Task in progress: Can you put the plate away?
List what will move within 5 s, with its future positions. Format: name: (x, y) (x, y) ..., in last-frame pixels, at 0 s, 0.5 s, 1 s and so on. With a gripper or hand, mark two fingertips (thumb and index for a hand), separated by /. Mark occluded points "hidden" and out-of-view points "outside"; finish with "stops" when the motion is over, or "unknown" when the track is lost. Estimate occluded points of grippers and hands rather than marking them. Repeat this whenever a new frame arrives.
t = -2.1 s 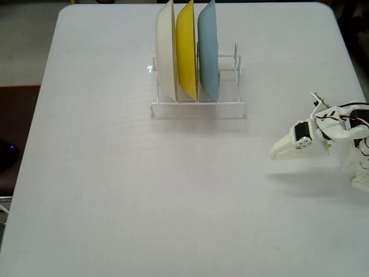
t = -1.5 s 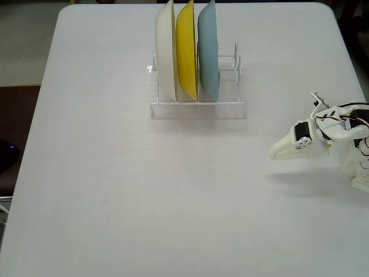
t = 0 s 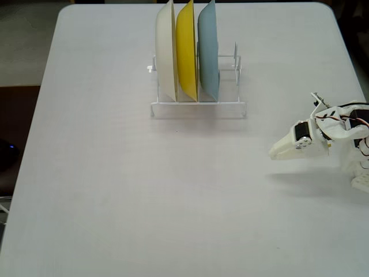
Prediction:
orange plate: hidden (2, 204) (175, 173) (189, 174) (203, 175) (210, 176) (210, 176) (211, 175) (211, 175) stops
human hand: outside outside (144, 190)/(165, 214) (161, 194)/(179, 214) (179, 198)/(194, 214) (187, 199)/(200, 214) (187, 199)/(200, 213) (188, 198)/(201, 213) (188, 197)/(201, 212) (188, 197)/(200, 212) (187, 201)/(197, 214)
gripper: (271, 153)/(271, 153) (271, 153)/(271, 153) (271, 153)/(271, 153) (271, 153)/(271, 153) (270, 153)/(270, 153) (270, 139)/(270, 139) (235, 121)/(235, 121) (198, 133)/(198, 133) (176, 140)/(167, 132) (173, 152)/(159, 141) (168, 161)/(160, 154)

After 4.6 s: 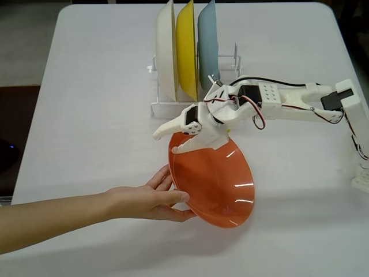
orange plate: (211, 175) (209, 177) (204, 170) (243, 143) (268, 86) (261, 49) (256, 33) (242, 24) (235, 29) (234, 47) (235, 50)
human hand: (189, 197)/(200, 212) (186, 202)/(197, 214) (185, 209)/(193, 214) (182, 221)/(189, 220) (111, 221)/(110, 216) outside outside outside outside outside outside
gripper: (172, 154)/(158, 143) (168, 160)/(165, 157) (184, 142)/(183, 141) (257, 107)/(257, 106) (284, 47)/(284, 46) (280, 32)/(279, 32) (268, 15)/(268, 15) (253, 3)/(253, 3) (240, 7)/(240, 6) (240, 25)/(239, 25) (241, 28)/(235, 22)

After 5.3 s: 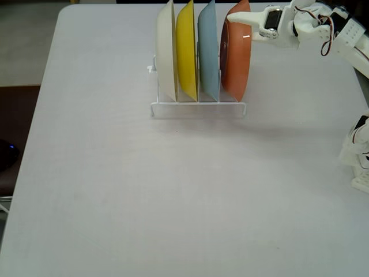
gripper: (243, 36)/(228, 22) (244, 55)/(225, 39) (252, 67)/(228, 50) (255, 93)/(240, 78) (257, 140)/(256, 139) (259, 142)/(259, 142) (263, 142)/(263, 142) (266, 148)/(265, 148) (268, 150)/(268, 150) stops

